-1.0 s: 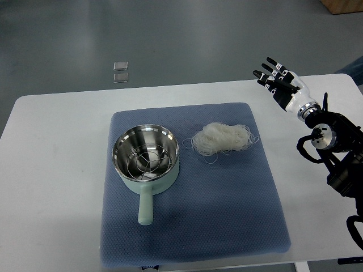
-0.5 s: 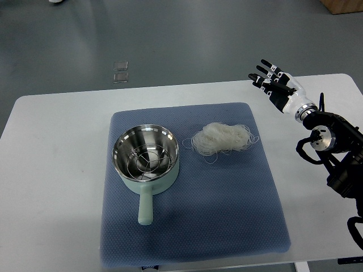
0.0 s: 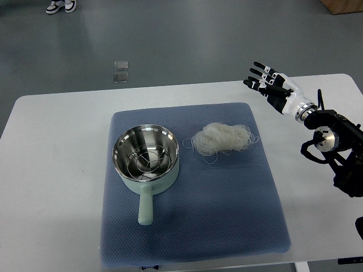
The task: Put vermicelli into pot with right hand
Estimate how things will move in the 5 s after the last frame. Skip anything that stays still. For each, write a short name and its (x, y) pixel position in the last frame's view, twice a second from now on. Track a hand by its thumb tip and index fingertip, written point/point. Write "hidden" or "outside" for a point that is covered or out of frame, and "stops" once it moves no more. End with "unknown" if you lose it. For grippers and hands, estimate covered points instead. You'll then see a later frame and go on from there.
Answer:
white vermicelli bundle: (222, 139) (222, 139) (222, 139) (222, 139) (221, 139) (222, 133) (200, 101) (172, 113) (148, 136) (145, 149) (144, 146)
right robot hand: (244, 82)/(248, 78) (236, 85)/(243, 74) (234, 113)/(228, 94) (232, 141)/(213, 113) (230, 152)/(207, 123) (225, 141)/(212, 119) (202, 108)/(192, 85) (174, 119)/(160, 96) (155, 139)/(134, 116) (168, 140)/(136, 112) (182, 117)/(159, 85)

